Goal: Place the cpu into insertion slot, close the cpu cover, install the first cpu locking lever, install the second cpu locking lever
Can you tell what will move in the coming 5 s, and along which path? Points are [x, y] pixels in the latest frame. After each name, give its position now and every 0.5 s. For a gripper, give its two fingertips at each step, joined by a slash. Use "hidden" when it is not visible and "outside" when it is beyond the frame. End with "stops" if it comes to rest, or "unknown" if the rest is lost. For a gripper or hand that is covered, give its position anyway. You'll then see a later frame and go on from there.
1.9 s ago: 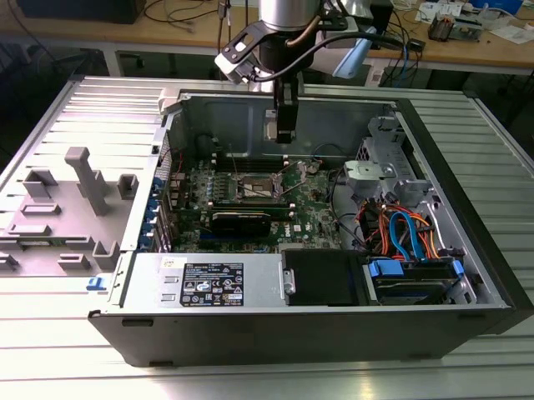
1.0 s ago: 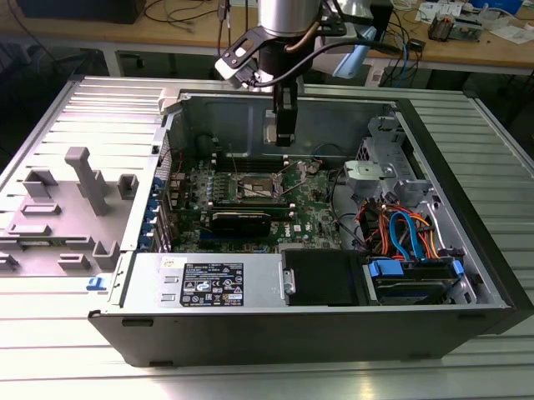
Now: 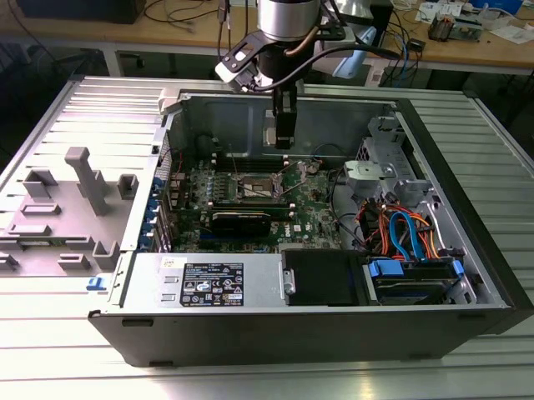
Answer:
silver CPU chip: [280, 137] [280, 138] [279, 139] [279, 140] [278, 141] [277, 143] [276, 144] [275, 145] [274, 147] [272, 149] [270, 152]
gripper: [282, 146]/[281, 129] [282, 147]/[280, 130] [281, 148]/[280, 131] [281, 149]/[280, 133] [280, 151]/[278, 134] [278, 152]/[277, 135] [278, 153]/[277, 136] [277, 154]/[276, 138] [276, 156]/[275, 139] [274, 159]/[273, 142] [272, 161]/[271, 145]

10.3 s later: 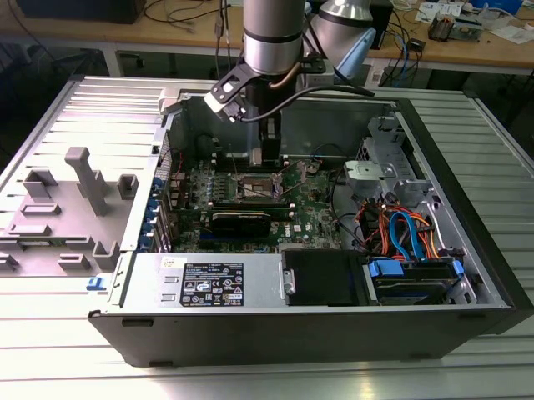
silver CPU chip: [265, 157] [265, 158] [264, 160] [263, 162] [263, 163] [262, 164] [262, 165] [261, 166] [261, 167] [261, 170] [261, 175]
gripper: [267, 167]/[266, 150] [266, 169]/[265, 152] [266, 170]/[264, 153] [265, 171]/[264, 155] [265, 173]/[264, 157] [264, 175]/[263, 158] [263, 175]/[262, 158] [263, 175]/[262, 158] [263, 175]/[262, 158] [263, 179]/[262, 162] [262, 185]/[261, 168]

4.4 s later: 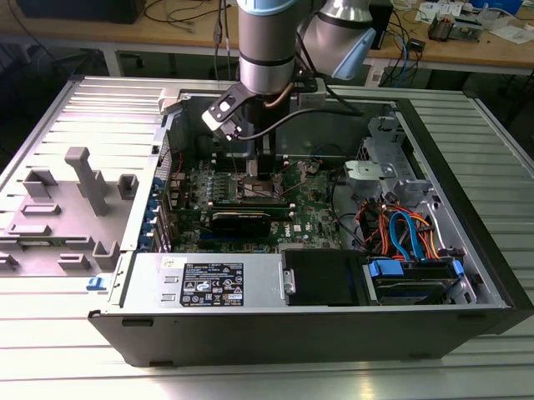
silver CPU chip: [261, 169] [261, 174] [260, 178] [260, 180] stops
gripper: [263, 178]/[262, 162] [262, 184]/[261, 167] [261, 188]/[260, 172] [261, 191]/[260, 174] [261, 192]/[260, 175] stops

